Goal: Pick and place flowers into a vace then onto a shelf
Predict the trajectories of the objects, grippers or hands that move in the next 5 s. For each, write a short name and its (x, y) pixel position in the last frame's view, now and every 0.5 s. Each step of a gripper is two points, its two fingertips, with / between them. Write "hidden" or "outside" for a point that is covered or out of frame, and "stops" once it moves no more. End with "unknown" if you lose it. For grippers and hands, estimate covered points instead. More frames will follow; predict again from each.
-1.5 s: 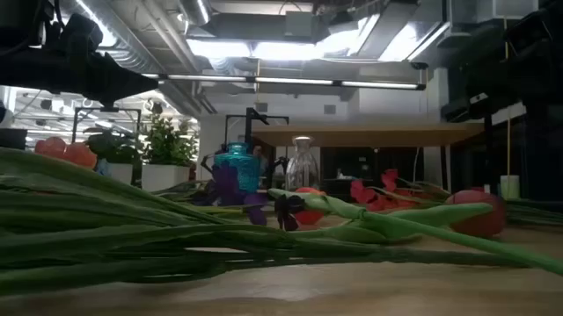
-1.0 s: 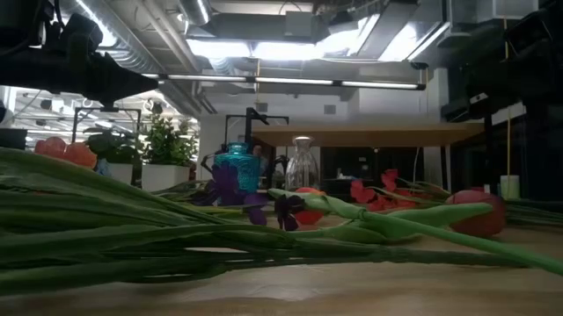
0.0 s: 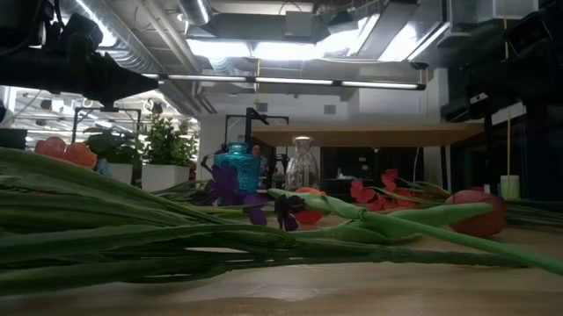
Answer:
robot's left gripper: (158, 86)/(158, 85) (158, 86)/(158, 86) (158, 86)/(158, 86) (158, 86)/(158, 86) (158, 86)/(158, 85) (158, 86)/(158, 86) (158, 86)/(158, 85) (158, 85)/(158, 85) (156, 72)/(155, 71) (162, 79)/(162, 79) (180, 95)/(179, 95)
robot's right gripper: (476, 75)/(472, 77) (476, 75)/(472, 77) (476, 75)/(472, 77) (476, 75)/(472, 77) (476, 75)/(472, 77) (476, 75)/(472, 77) (476, 75)/(472, 77) (476, 75)/(472, 77) (475, 57)/(471, 60) (457, 68)/(456, 69) (440, 65)/(439, 66)

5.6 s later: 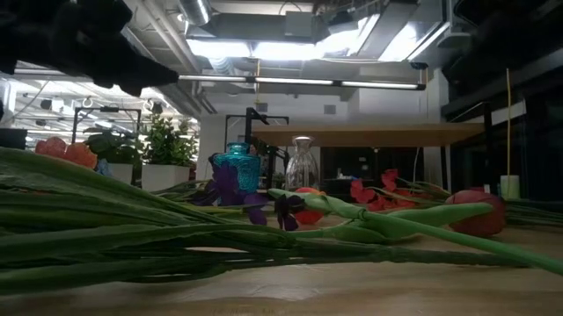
robot's left gripper: (178, 77)/(178, 77) (192, 67)/(192, 67) (187, 100)/(186, 100) stops
robot's right gripper: (451, 75)/(451, 75) (476, 76)/(476, 76) (478, 77)/(478, 77) (480, 90)/(480, 91) (480, 89)/(479, 91) (482, 101)/(478, 109) (482, 98)/(475, 110) (477, 128)/(477, 137) (494, 180)/(498, 180) (503, 195)/(505, 194) (507, 222)/(509, 221)

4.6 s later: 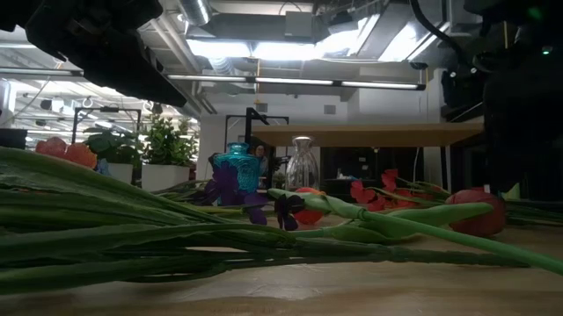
red flower bunch: (435, 199) (428, 197) (422, 195) (418, 193) (414, 161) (397, 89) (363, 56) (327, 31) (308, 30) (305, 33) (306, 35)
robot's left gripper: (185, 104)/(185, 104) (185, 104)/(185, 104) (186, 104)/(186, 104) (186, 104)/(186, 104) (186, 105)/(186, 105) (182, 111)/(182, 111) (182, 111)/(182, 111) (182, 111)/(182, 111) (190, 115)/(190, 115) (196, 118)/(196, 118) (196, 118)/(196, 118)
robot's right gripper: (502, 195)/(505, 194) (506, 227)/(508, 226) (501, 228)/(501, 228) (495, 226)/(495, 226) (483, 171)/(483, 171) (443, 100)/(443, 100) (382, 47)/(382, 47) (331, 30)/(331, 30) (307, 6)/(307, 7) (308, 11)/(308, 11) (313, 6)/(313, 6)

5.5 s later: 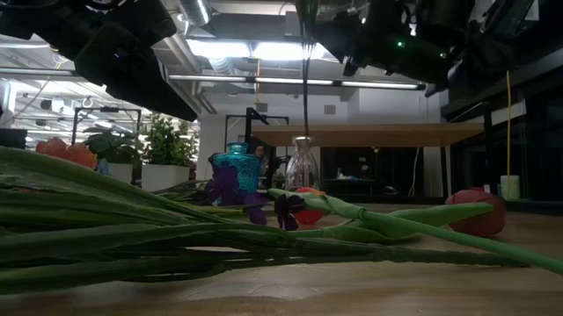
red flower bunch: (306, 37) (299, 44) (288, 55) (281, 61) (273, 67) (269, 69) stops
robot's left gripper: (196, 118)/(196, 118) (196, 118)/(196, 118) (196, 118)/(196, 118) (195, 119)/(195, 119) (195, 119)/(195, 119) (199, 100)/(198, 100) (157, 82)/(157, 82) (66, 109)/(66, 109) (55, 110)/(64, 109) (8, 135)/(35, 139) outside
robot's right gripper: (307, 26)/(307, 26) (299, 47)/(299, 47) (293, 70)/(293, 71) (293, 75)/(293, 78) (294, 80)/(295, 85) (319, 58)/(318, 63) (318, 54)/(317, 55) (354, 66)/(354, 67) (357, 73)/(356, 73) stops

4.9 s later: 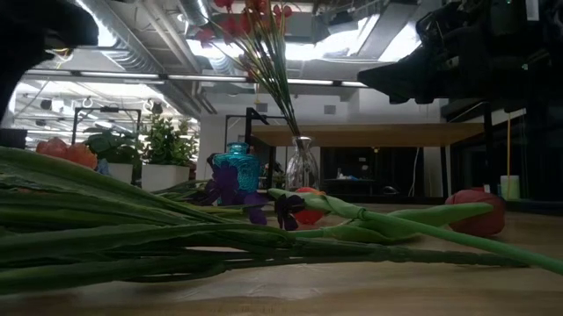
blue flower bunch: (57, 179) (57, 179) (65, 177) (83, 164) (103, 120) (133, 64) (184, 27) (234, 38) (287, 36) (329, 31) (331, 33)
robot's left gripper: outside outside outside outside (19, 140)/(19, 139) (21, 95)/(21, 94) (125, 73)/(125, 72) (263, 28)/(263, 27) (332, 2)/(332, 2) (351, 3)/(351, 2) (350, 8)/(350, 7)
robot's right gripper: (357, 76)/(357, 77) (357, 76)/(357, 76) (357, 76)/(357, 76) (357, 74)/(357, 75) (357, 74)/(357, 75) (357, 69)/(356, 70) (366, 40)/(365, 41) (399, 26)/(397, 28) (413, 23)/(410, 24) outside outside

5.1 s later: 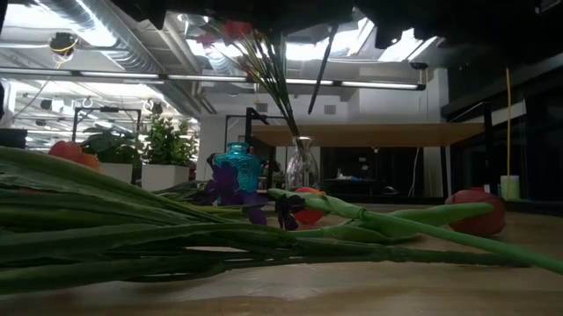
blue flower bunch: (332, 33) (332, 33) (335, 33) (339, 33) (342, 33) (338, 33) (333, 34) (323, 38) (315, 47) (311, 59) (311, 66)
robot's left gripper: (350, 8)/(350, 7) (348, 12)/(348, 11) (348, 10)/(348, 10) (349, 8)/(350, 5) outside (283, 14)/(285, 7) (263, 59)/(263, 58) (256, 85)/(256, 85) stops
robot's right gripper: outside outside outside outside outside outside (339, 17)/(339, 17) (326, 23)/(326, 23) (313, 44)/(313, 44) (308, 70)/(308, 71) (310, 85)/(309, 89)

